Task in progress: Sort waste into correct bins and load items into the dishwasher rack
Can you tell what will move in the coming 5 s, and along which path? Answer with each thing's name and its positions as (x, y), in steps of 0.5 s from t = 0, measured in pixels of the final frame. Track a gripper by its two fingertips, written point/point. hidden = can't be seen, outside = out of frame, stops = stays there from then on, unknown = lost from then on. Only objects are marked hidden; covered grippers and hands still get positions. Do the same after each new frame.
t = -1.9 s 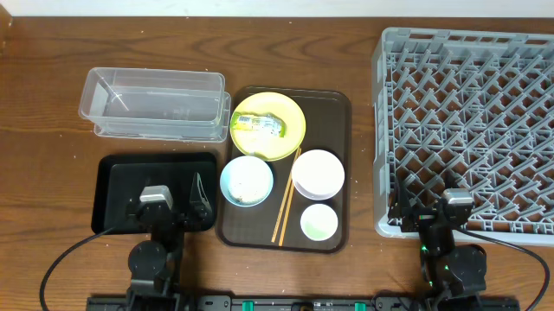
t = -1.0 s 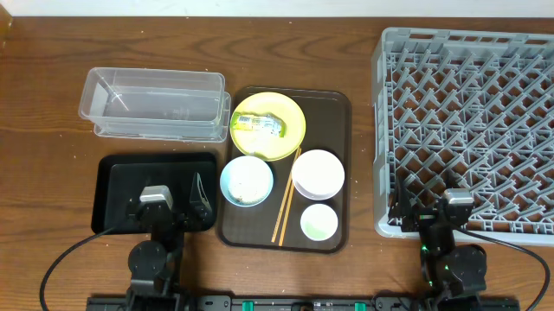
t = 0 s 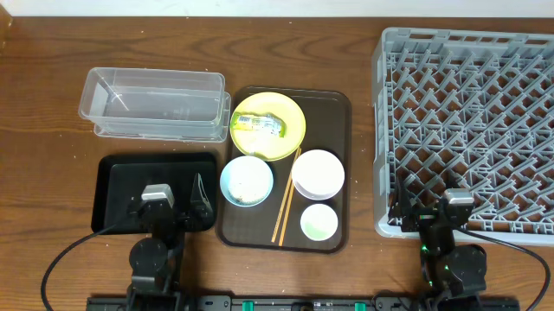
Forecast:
robot's left gripper: (153, 181)/(197, 176) (156, 186)/(199, 179) (176, 174)/(219, 169) (183, 146)/(225, 140) (207, 114)/(243, 102) (245, 126)/(277, 114) (241, 134)/(271, 122) (255, 130)/(261, 128) (254, 130)/(255, 129) (204, 90)/(206, 90) (187, 92)/(204, 87)
robot's right gripper: (399, 177)/(445, 176) (409, 164)/(457, 168) (401, 132)/(450, 135) (399, 128)/(447, 130) stops

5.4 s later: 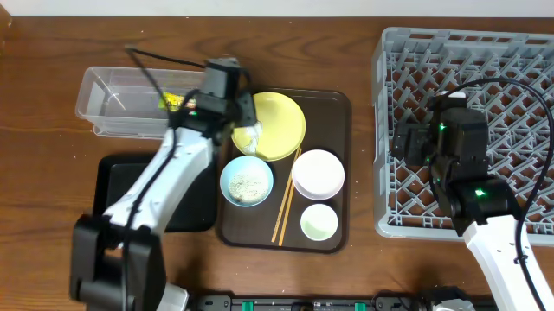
crumpled white tissue: (252, 137) (251, 140) (244, 129) (214, 118) hidden (191, 124) (191, 124) (191, 124) hidden (191, 124) (191, 124)
light blue bowl: (247, 181) (247, 181) (247, 181) (247, 181) (247, 181) (247, 181) (247, 181) (243, 172) (233, 165) (217, 161) (200, 166)
leftover rice: (248, 185) (248, 185) (248, 185) (248, 185) (248, 185) (248, 185) (248, 185) (244, 178) (234, 170) (215, 167) (193, 184)
robot's left gripper: (231, 107)/(252, 105) (241, 130)/(261, 129) (250, 121)/(251, 121) (183, 87)/(197, 83) (197, 96)/(219, 92) (248, 152)/(269, 153) (265, 175)/(281, 177) (271, 178)/(272, 178) (270, 170)/(271, 170) (227, 151)/(228, 151) (199, 167)/(199, 167)

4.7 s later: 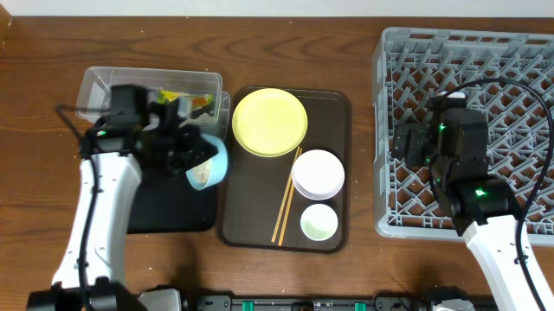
light blue bowl: (206, 162) (196, 169) (186, 163) (184, 161) (184, 161) (183, 162) (181, 165) (202, 165) (229, 166) (245, 175) (248, 176)
leftover rice: (202, 169) (187, 193) (184, 192) stops
robot's left gripper: (215, 152)/(215, 152) (190, 164)/(190, 164) (172, 152)/(171, 151) (171, 151)/(171, 151) (171, 151)/(171, 151) (173, 157)/(173, 156) (172, 154)/(171, 153) (180, 151)/(179, 151) (239, 159)/(239, 159) (267, 183)/(270, 185) (261, 167)/(282, 176)

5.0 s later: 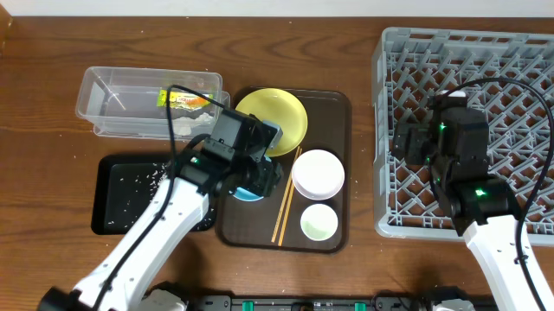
white cup: (319, 222) (319, 222) (312, 223) (297, 158) (285, 93) (306, 107) (310, 111) (314, 111) (319, 106) (376, 56) (415, 19)
robot's left gripper: (261, 167)/(282, 176) (291, 201)/(308, 214) (301, 213)/(301, 214) (280, 144)/(281, 144) (273, 100)/(274, 100) (291, 111)/(291, 111) (295, 115)/(295, 114) (302, 119)/(302, 118) (296, 119)/(301, 114) (258, 112)/(266, 106) (258, 112)/(265, 105)
robot's right gripper: (399, 124)/(448, 126) (399, 124)/(448, 126) (399, 124)/(448, 127) (399, 125)/(448, 127) (349, 125)/(385, 116) (319, 139)/(325, 111) (320, 133)/(323, 102) (321, 130)/(322, 109) (324, 119)/(328, 104) (377, 69)/(388, 58) (411, 33)/(432, 32)

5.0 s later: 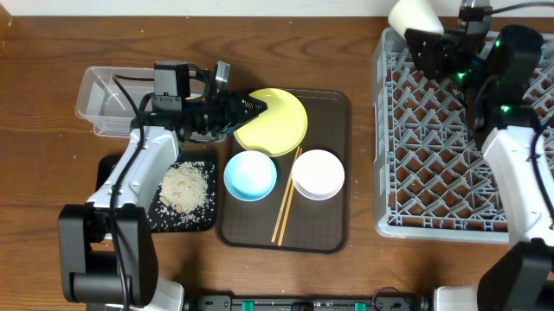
white cup: (415, 19) (441, 66) (467, 135) (494, 169) (486, 179) (478, 186) stops
pale pink bowl: (318, 175) (318, 175) (318, 175) (318, 175) (318, 175) (318, 175) (318, 175) (318, 175) (318, 172) (336, 138) (379, 58)
robot's left gripper: (258, 112)/(265, 105) (250, 110)/(259, 104) (213, 121)/(228, 116) (207, 123)/(223, 118) (207, 123)/(223, 118) (206, 126)/(224, 119) (184, 151)/(209, 142) stops
robot's right gripper: (411, 33)/(432, 32) (436, 81)/(462, 83) (466, 136)/(494, 142) (489, 165)/(516, 177) (478, 173)/(508, 187) (459, 139)/(500, 161) (363, 111)/(397, 106) (325, 151)/(346, 142) (335, 160)/(340, 158) (342, 157)/(342, 157) (409, 42)/(409, 42)

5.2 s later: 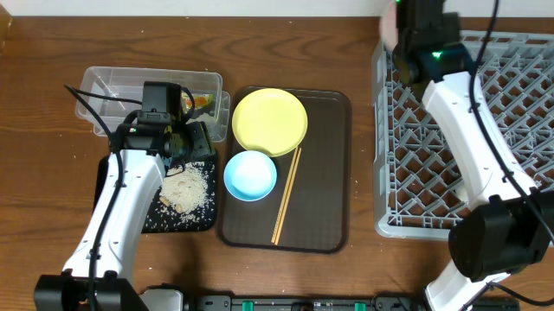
pale pink bowl: (396, 26) (459, 19) (449, 25) (436, 34) (422, 52) (411, 67) (403, 78) stops
robot's left gripper: (181, 152)/(207, 143) (181, 152)/(207, 143) (181, 152)/(207, 143) (181, 152)/(207, 143) (181, 152)/(207, 143) (181, 152)/(207, 143) (180, 155)/(206, 145) (142, 179)/(165, 160) (138, 184)/(161, 164) stops
robot's right gripper: (449, 18)/(449, 18) (480, 29)/(480, 29) (464, 38)/(464, 38) (451, 42)/(451, 42) (433, 66)/(439, 65) (403, 60)/(443, 56) (326, 71)/(362, 64) (273, 146)/(301, 135) (268, 172)/(280, 165) (272, 172)/(277, 169) (287, 157)/(287, 157)

